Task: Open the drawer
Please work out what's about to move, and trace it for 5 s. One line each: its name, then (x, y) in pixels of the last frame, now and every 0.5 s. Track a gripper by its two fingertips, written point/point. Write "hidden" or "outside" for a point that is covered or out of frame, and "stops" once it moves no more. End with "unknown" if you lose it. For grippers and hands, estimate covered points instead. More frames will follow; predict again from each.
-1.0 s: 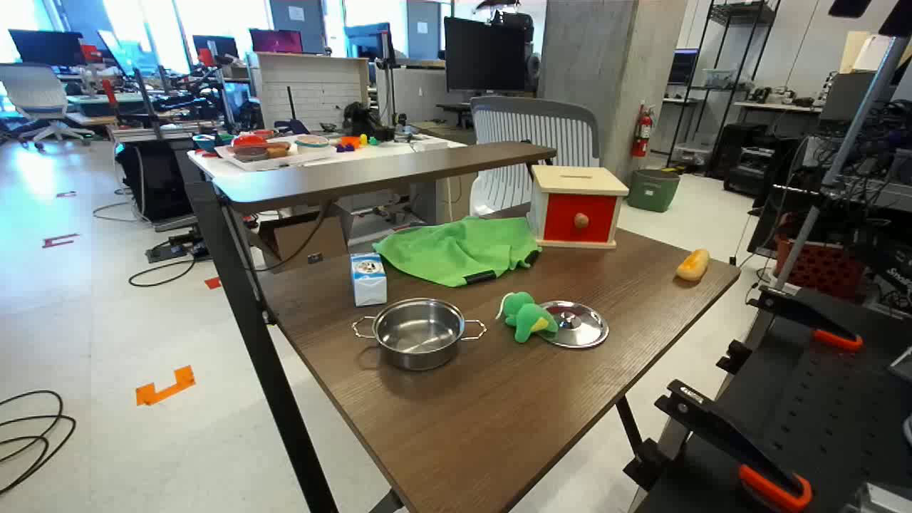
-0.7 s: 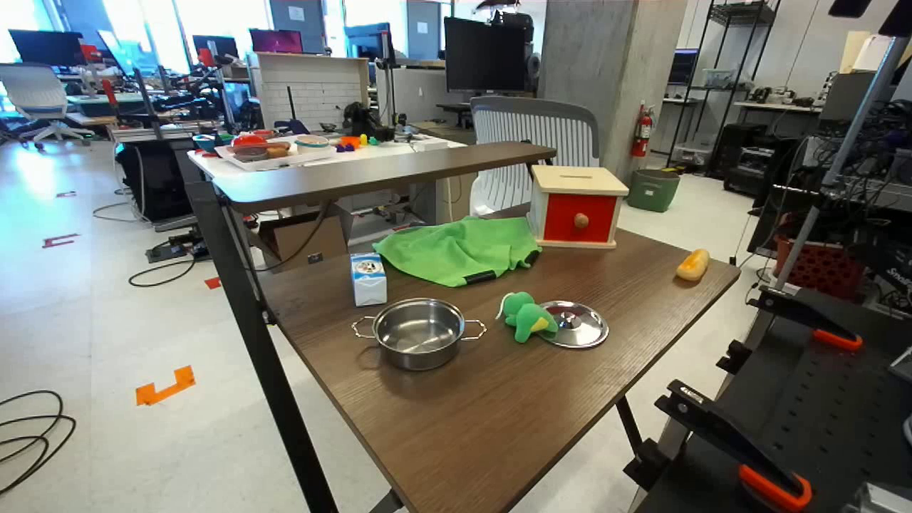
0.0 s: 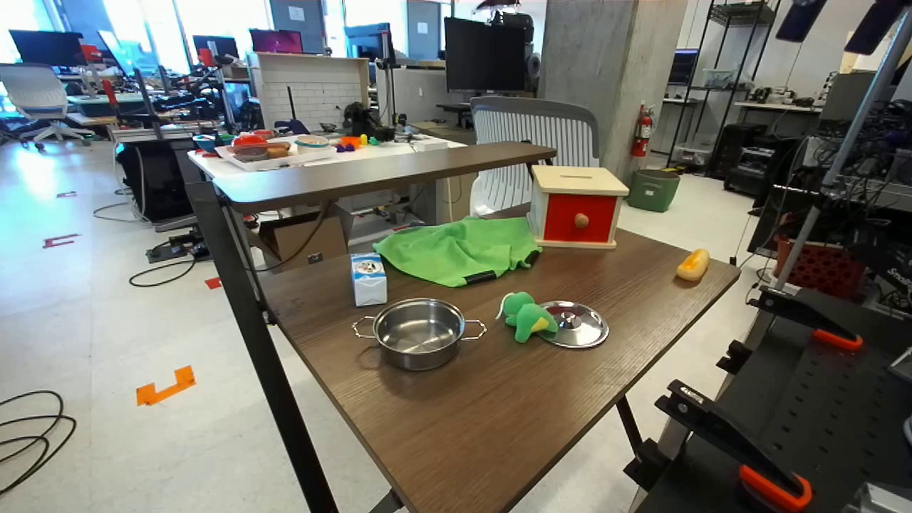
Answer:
gripper: (857, 51)/(793, 41) (783, 121)/(704, 121) (713, 166)/(640, 168) (639, 212)/(579, 212) (603, 229)/(551, 222) (604, 228)/(553, 222) (601, 226)/(565, 225) (588, 226)/(573, 226) (590, 230)/(574, 229) (595, 236)/(579, 235) (604, 242)/(585, 242)

